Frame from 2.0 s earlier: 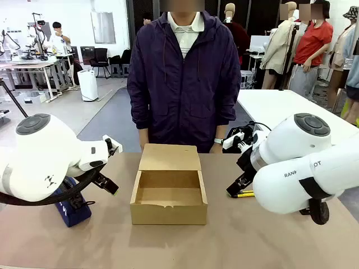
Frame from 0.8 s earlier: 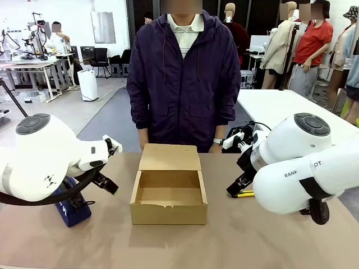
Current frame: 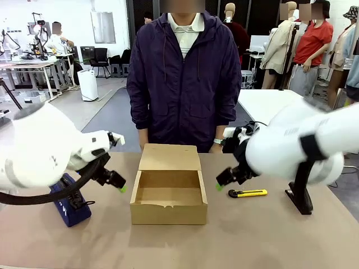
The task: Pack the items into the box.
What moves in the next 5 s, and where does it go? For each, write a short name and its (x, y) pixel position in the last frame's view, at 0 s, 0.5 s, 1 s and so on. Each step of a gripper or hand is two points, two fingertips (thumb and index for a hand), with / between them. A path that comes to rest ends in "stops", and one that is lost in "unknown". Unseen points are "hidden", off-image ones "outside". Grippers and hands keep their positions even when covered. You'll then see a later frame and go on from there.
hand on the left: (148, 154)/(144, 158) (150, 154)/(146, 158) (154, 153)/(150, 158) (152, 153)/(149, 158) (140, 153)/(136, 159) (138, 154)/(134, 160) (139, 154)/(135, 160) (143, 154)/(140, 159) (148, 153)/(144, 158) stops
hand on the right: (210, 154)/(214, 160) (206, 144)/(209, 149) (215, 148)/(224, 155) (224, 158)/(239, 168) (219, 164)/(237, 175) (221, 165)/(239, 176) (221, 163)/(236, 172) (220, 159)/(230, 167) (219, 154)/(223, 161) (213, 153)/(217, 159) (215, 153)/(219, 159)
robot's left gripper: (123, 191)/(104, 182) (96, 130)/(80, 143) (2, 101)/(2, 127) outside outside stops
robot's right gripper: (239, 183)/(218, 189) (258, 143)/(241, 127) (332, 139)/(323, 112) outside outside (301, 167)/(282, 147) (293, 183)/(265, 181) (289, 184)/(262, 181) (275, 188)/(252, 188) (267, 182)/(253, 189) (259, 179)/(266, 192)

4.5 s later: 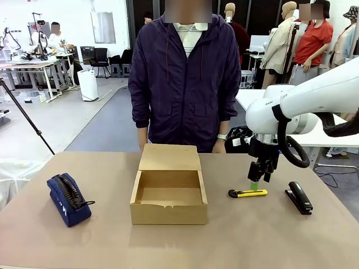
yellow utility knife: (247, 193) (247, 193) (247, 193) (247, 193) (247, 193) (247, 193) (247, 193) (248, 194) (250, 190) (256, 179) (256, 170)
robot's right gripper: (267, 182)/(253, 189) (259, 179)/(266, 192) (260, 179)/(267, 192) (251, 177)/(257, 192) (250, 184)/(256, 200) (250, 187)/(256, 202) (250, 189)/(254, 199) (251, 192)/(253, 197) (254, 192)/(256, 195) (267, 163)/(269, 166) (265, 170)/(267, 174)

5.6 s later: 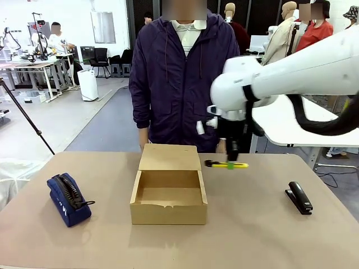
yellow utility knife: (227, 165) (189, 171) (177, 174) (176, 183) (177, 198) (177, 201) stops
hand on the left: (148, 153)/(145, 158) (148, 153)/(144, 158) (147, 153)/(144, 158) (147, 153)/(144, 158) (147, 153)/(144, 158) (147, 153)/(144, 158) (146, 153)/(143, 158) (145, 152)/(142, 157) (144, 151)/(140, 157) (142, 147)/(138, 153) (134, 135)/(128, 142)
hand on the right: (217, 154)/(221, 160) (216, 154)/(220, 160) (215, 154)/(220, 160) (216, 154)/(220, 160) (216, 154)/(221, 160) (217, 154)/(221, 160) (216, 154)/(221, 160) (215, 154)/(219, 160) (213, 154)/(217, 160) (208, 154)/(212, 160) (204, 154)/(208, 160)
robot's right gripper: (233, 165)/(233, 168) (190, 171)/(189, 174) (182, 172)/(182, 176) (180, 181)/(180, 185) (180, 177)/(180, 189) (183, 170)/(183, 185) (222, 146)/(214, 156) (305, 139)/(295, 131) (355, 165)/(349, 151) stops

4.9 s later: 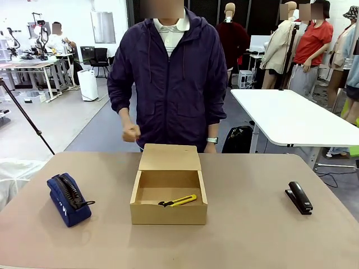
hand on the left: (140, 133)/(136, 138) (109, 143)/(96, 155) (96, 147)/(79, 162) (97, 145)/(84, 159) (106, 144)/(97, 151) (121, 146)/(115, 149) (139, 149)/(133, 152) (143, 150)/(137, 154) (144, 151)/(138, 155) stops
hand on the right: (204, 154)/(208, 160) (202, 153)/(206, 159) (201, 153)/(206, 158) (201, 152)/(206, 158) (202, 153)/(206, 159) (205, 154)/(209, 160) (209, 154)/(213, 160) (211, 154)/(215, 160) stops
robot's left gripper: outside outside outside (34, 128)/(20, 150) (50, 164)/(22, 168) (62, 158)/(35, 165) (73, 171)/(45, 177) (73, 174)/(45, 181) (63, 176)/(35, 187) (75, 169)/(50, 183) (77, 178)/(51, 191)

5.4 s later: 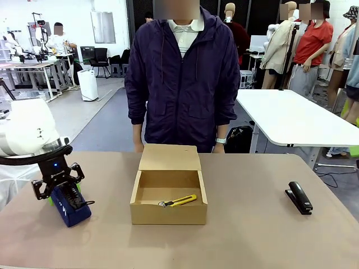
navy zippered pencil case: (69, 200) (62, 186) (55, 171) (48, 157) (78, 149) (109, 141) (158, 154) (158, 163) (163, 179) (166, 194) (164, 199)
robot's left gripper: (78, 192)/(52, 204) (73, 194)/(60, 201) (67, 195)/(65, 196) (50, 159)/(48, 159) (45, 153)/(42, 154) (111, 140)/(110, 140) (158, 153)/(157, 153) (155, 162)/(156, 161) (162, 180)/(162, 179) (166, 195)/(167, 193) (165, 201)/(167, 191)

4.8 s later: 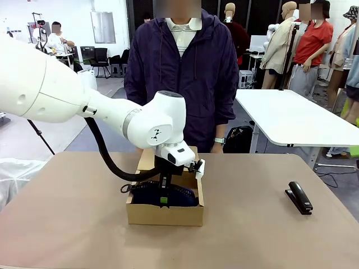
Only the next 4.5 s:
hand on the left: (145, 151)/(141, 157) (145, 151)/(141, 157) (144, 151)/(140, 156) (144, 151)/(140, 156) (144, 151)/(140, 156) (148, 145)/(143, 152) (156, 69)/(147, 57) (159, 77)/(150, 67) (161, 111)/(153, 108) (163, 145)/(156, 149)
hand on the right: (211, 154)/(215, 160) (211, 154)/(215, 160) (210, 154)/(214, 160) (210, 154)/(214, 160) (210, 154)/(214, 160) (204, 150)/(209, 154) (200, 64)/(210, 57) (190, 71)/(200, 67) (178, 107)/(185, 109) (166, 143)/(171, 151)
robot's left gripper: (165, 200)/(166, 194) (167, 197)/(169, 182) (166, 156)/(158, 146) (91, 108)/(82, 120) (30, 134)/(29, 158) (37, 120)/(34, 143) (36, 122)/(33, 145) (36, 122)/(33, 145) (36, 122)/(34, 145) (70, 146)/(63, 167)
robot's right gripper: (355, 165)/(349, 152) (355, 165)/(349, 152) (355, 165)/(349, 152) (355, 166)/(349, 152) (355, 166)/(349, 152) (355, 166)/(349, 152) (355, 166)/(349, 152) (355, 166)/(349, 152) (354, 166)/(348, 153) (297, 170)/(284, 160)

